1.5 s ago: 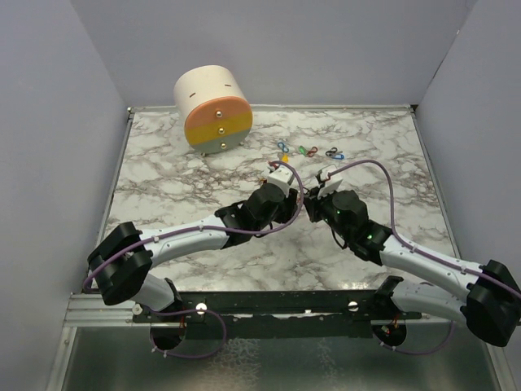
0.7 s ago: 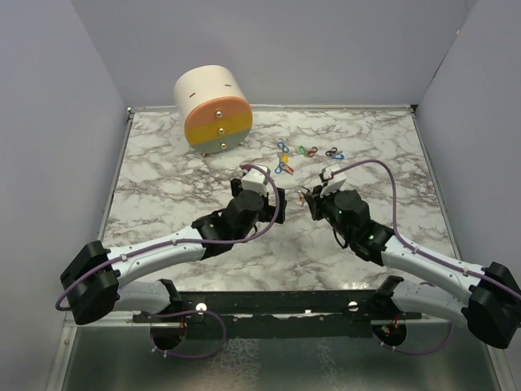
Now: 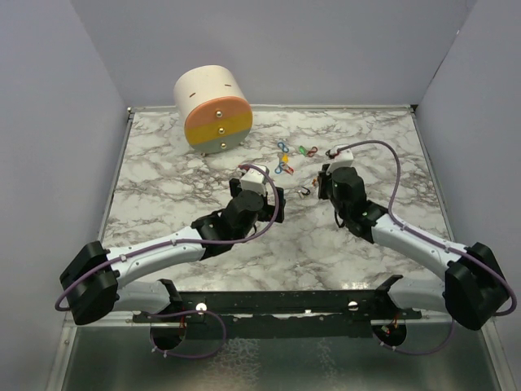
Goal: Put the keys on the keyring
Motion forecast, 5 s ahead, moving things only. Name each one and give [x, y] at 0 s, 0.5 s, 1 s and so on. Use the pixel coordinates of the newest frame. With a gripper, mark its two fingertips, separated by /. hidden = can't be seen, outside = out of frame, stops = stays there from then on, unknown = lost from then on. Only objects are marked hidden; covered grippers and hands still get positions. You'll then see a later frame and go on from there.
key with red tag: [319, 183] [325, 177] [331, 171] [329, 170] [326, 170] [331, 169] [342, 173] hidden hidden hidden hidden
dark orange S-shaped keyring clip: [315, 183] [320, 178] [325, 173] [322, 173] [320, 172] [325, 171] [346, 173] hidden hidden hidden hidden
robot's right gripper: [319, 177]/[320, 177] [329, 166]/[330, 166] [334, 166]/[335, 166] [322, 163]/[323, 163] [317, 164]/[318, 164] [331, 164]/[332, 165] [340, 158]/[355, 163] [318, 167]/[333, 169] [313, 182]/[327, 182] [306, 193]/[318, 194] [304, 194]/[314, 196]

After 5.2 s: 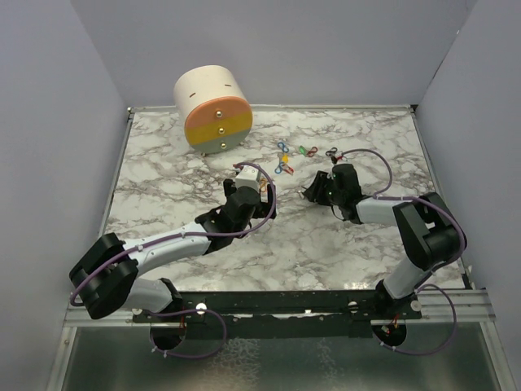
key with black tag: [304, 191] [304, 191] [302, 191] [310, 184] [317, 177] [313, 180] [316, 181] [318, 181] stops
robot's left gripper: [246, 194]/[275, 199] [247, 194]/[275, 199] [246, 195]/[274, 199] [247, 195]/[275, 200] [248, 195]/[275, 200] [248, 198]/[275, 202] [252, 195]/[277, 199] [246, 187]/[268, 188] [252, 185]/[271, 186] [256, 184]/[267, 185] [263, 184]/[263, 184]
robot's right gripper: [306, 193]/[314, 194] [305, 191]/[311, 192] [306, 191]/[307, 191] [313, 185]/[314, 184] [320, 178]/[321, 177] [316, 183]/[317, 183] [319, 183]/[320, 183] [322, 183]/[323, 183] stops

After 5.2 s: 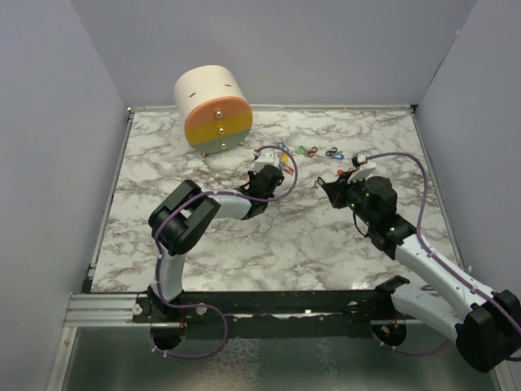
robot's left gripper: [263, 184]/[263, 184] [268, 181]/[268, 181] [285, 181]/[285, 181] [298, 184]/[298, 184] [305, 186]/[306, 186] [304, 187]/[305, 187] [304, 187]/[304, 187] [304, 186]/[304, 186] [304, 185]/[304, 185] stops
robot's right gripper: [324, 184]/[325, 184] [322, 187]/[323, 187] [319, 189]/[320, 189] [317, 189]/[318, 189] stops

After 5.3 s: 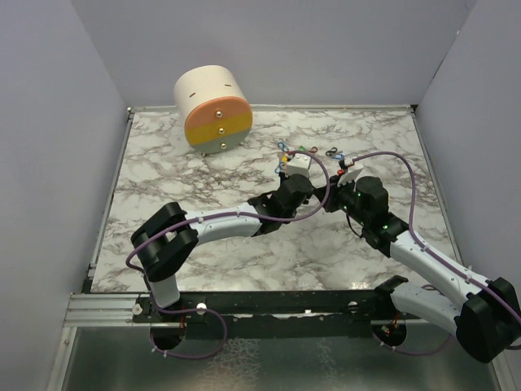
robot's left gripper: [301, 181]/[301, 181] [299, 181]/[299, 181] [298, 180]/[298, 180] [284, 177]/[305, 181] [274, 176]/[298, 178] [270, 177]/[297, 178] [272, 178]/[291, 177] [268, 179]/[288, 177] [258, 177]/[285, 175] [255, 175]/[282, 174] [251, 173]/[279, 172]

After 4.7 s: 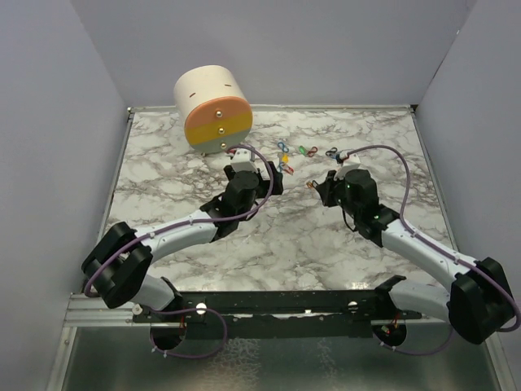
key with black tag: [316, 185] [316, 179] [318, 171] [319, 170] [319, 170] [319, 176] [318, 182] stops
light orange S-shaped keyring clip: [310, 185] [309, 184] [311, 172] [314, 173] [315, 172] [311, 172] stops
robot's left gripper: [253, 175]/[281, 174] [248, 174]/[276, 172] [245, 175]/[273, 173] [244, 174]/[272, 172] [244, 174]/[272, 172] [244, 174]/[272, 172] [242, 175]/[271, 174] [237, 172]/[266, 171] [227, 193]/[255, 191] [218, 202]/[246, 200] [218, 202]/[246, 199]
robot's right gripper: [318, 186]/[319, 186] [318, 180]/[319, 179] [319, 173]/[321, 173] [320, 171]/[321, 171] [320, 168]/[321, 168] [316, 169]/[324, 169] [315, 175]/[332, 175] [310, 196]/[331, 194] [289, 232]/[308, 223] [293, 240]/[314, 231] [294, 239]/[315, 230]

